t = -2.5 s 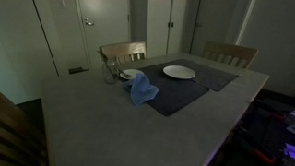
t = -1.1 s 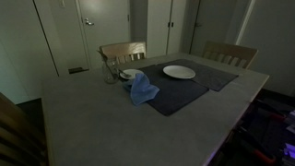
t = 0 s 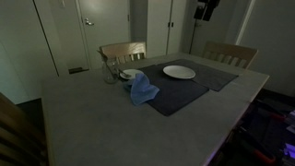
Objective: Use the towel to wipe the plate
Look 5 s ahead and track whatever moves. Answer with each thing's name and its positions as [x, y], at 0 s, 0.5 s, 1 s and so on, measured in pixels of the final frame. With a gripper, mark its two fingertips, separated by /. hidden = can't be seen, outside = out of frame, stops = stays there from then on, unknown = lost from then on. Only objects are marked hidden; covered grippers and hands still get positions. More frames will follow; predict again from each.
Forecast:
gripper: [204, 19]/[197, 18] [190, 31]/[182, 31] [173, 41]/[166, 41] [158, 61]/[149, 65] [152, 70]/[143, 74] [151, 71]/[142, 76] [149, 74]/[141, 80] [149, 82]/[142, 90] [147, 79]/[138, 87] [146, 81]/[136, 88] [144, 84]/[135, 91]

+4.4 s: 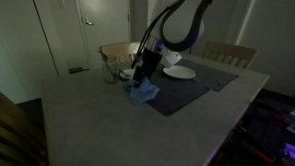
blue towel: [141, 90] [141, 91] [140, 91] [140, 90] [141, 90] [147, 77] [158, 65] [170, 58] [176, 58] [178, 60] [180, 63]
gripper: [146, 80]/[137, 87] [145, 84]/[135, 91] [141, 85]/[135, 89] [138, 89]/[137, 89] [140, 88]/[139, 89] [144, 74]/[144, 75] [156, 63]/[156, 64] [169, 55]/[169, 55] [176, 56]/[176, 57] [178, 60]/[177, 61] [178, 60]/[178, 61]

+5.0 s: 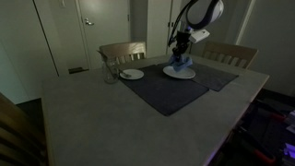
blue towel: [180, 63] [180, 63] [180, 63] [179, 66] [179, 69] [179, 70] [179, 70] [177, 70] [176, 70] [177, 70] [180, 70]
gripper: [178, 60]/[178, 61] [178, 60]/[178, 61] [178, 60]/[178, 61] [177, 62]/[176, 62] [178, 68]/[178, 68] [180, 70]/[179, 71] [179, 70]/[179, 71] [177, 71]/[176, 71] [175, 72]/[174, 72] [179, 73]/[178, 73] [182, 73]/[181, 73]

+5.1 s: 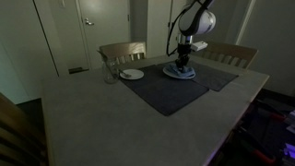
gripper: [182, 73]/[181, 73] [180, 72]/[179, 72] [177, 72]/[176, 72] [177, 73]/[176, 73] [184, 73]/[183, 74] [188, 71]/[187, 72] [182, 70]/[182, 71] [175, 72]/[174, 72] [173, 73]/[173, 74] [178, 74]/[178, 75] [180, 73]/[179, 73]

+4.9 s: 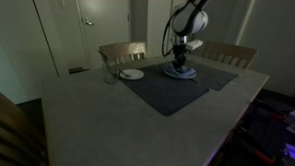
blue towel: [179, 71] [177, 71] [175, 70] [177, 69] [180, 69] [181, 69] [173, 70] [164, 71] [155, 73] [154, 80] [152, 86]
gripper: [180, 73]/[180, 74] [177, 72]/[176, 73] [174, 73]/[174, 73] [177, 72]/[177, 72] [180, 70]/[179, 71] [181, 70]/[181, 70] [176, 71]/[175, 72] [164, 71]/[164, 71] [152, 72]/[152, 72] [150, 79]/[150, 80] [147, 86]/[147, 86]

